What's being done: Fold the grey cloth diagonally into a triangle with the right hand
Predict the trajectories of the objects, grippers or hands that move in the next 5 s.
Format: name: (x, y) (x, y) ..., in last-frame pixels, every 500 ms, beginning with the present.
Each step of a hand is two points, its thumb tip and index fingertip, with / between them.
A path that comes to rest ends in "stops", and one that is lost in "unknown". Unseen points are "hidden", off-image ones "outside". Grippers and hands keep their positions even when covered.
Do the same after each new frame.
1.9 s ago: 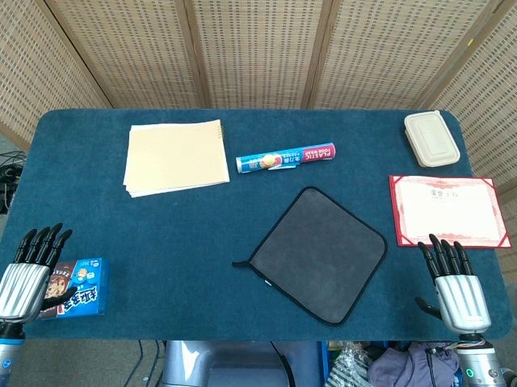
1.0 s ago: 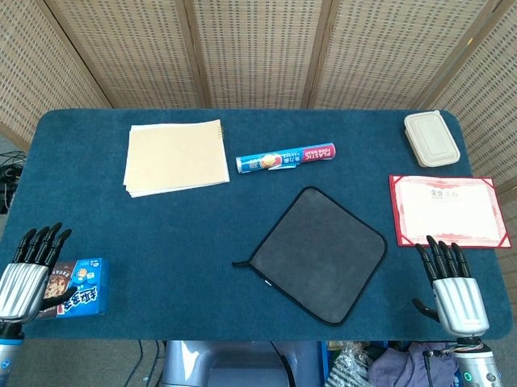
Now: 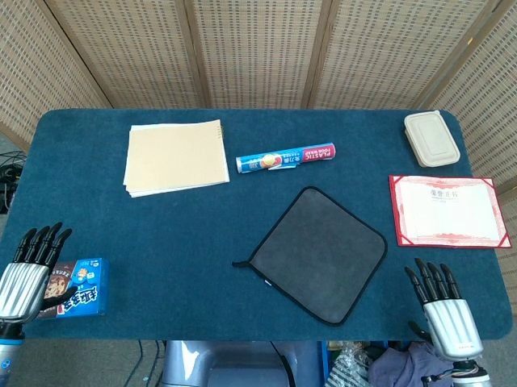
right robot hand: (410, 322)/(406, 268) (377, 339)/(371, 288) (359, 343)/(348, 294) (347, 341)/(334, 293) (335, 341)/(321, 295) (330, 337)/(317, 293) (332, 329)/(321, 288) (333, 326)/(322, 286) (333, 324)/(323, 285) (333, 321)/(324, 285) (333, 314)/(327, 288)

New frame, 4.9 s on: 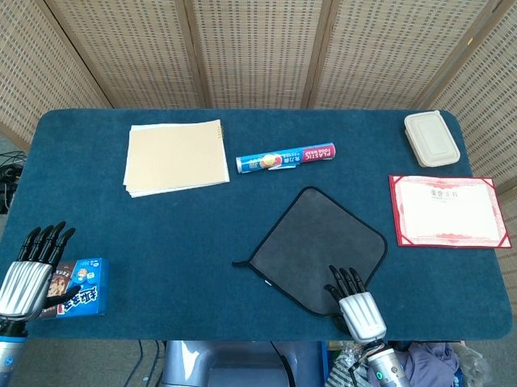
grey and green cloth: (317, 254) (317, 253) (317, 253) (317, 253) (317, 253) (317, 252) (317, 250) (316, 245) (316, 242) (315, 238) (315, 235)
right robot hand: (333, 315)/(326, 287) (334, 309)/(332, 293) (334, 308)/(333, 294) (334, 307)/(333, 294) (335, 305)/(334, 294) (333, 300)/(332, 288) (329, 283)/(327, 271) (329, 255)/(327, 241) (323, 242)/(321, 228) (321, 224)/(319, 210) (325, 216)/(324, 203)

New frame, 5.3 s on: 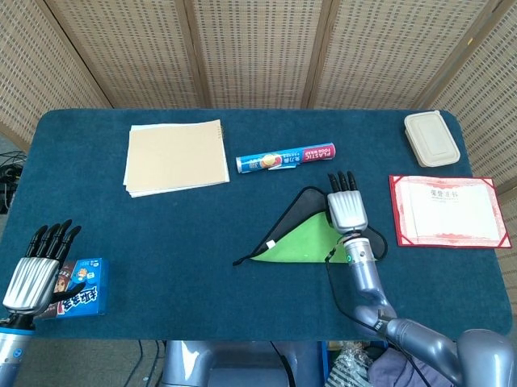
right robot hand: (327, 210)/(327, 199) (321, 207)/(320, 195) (317, 202)/(315, 189) (318, 199)/(317, 187) (320, 198)/(319, 186) (320, 198)/(320, 186) (319, 199)/(319, 184) (318, 199)/(317, 180) (321, 202)/(317, 176) (325, 212)/(320, 179) (353, 241)/(349, 199)

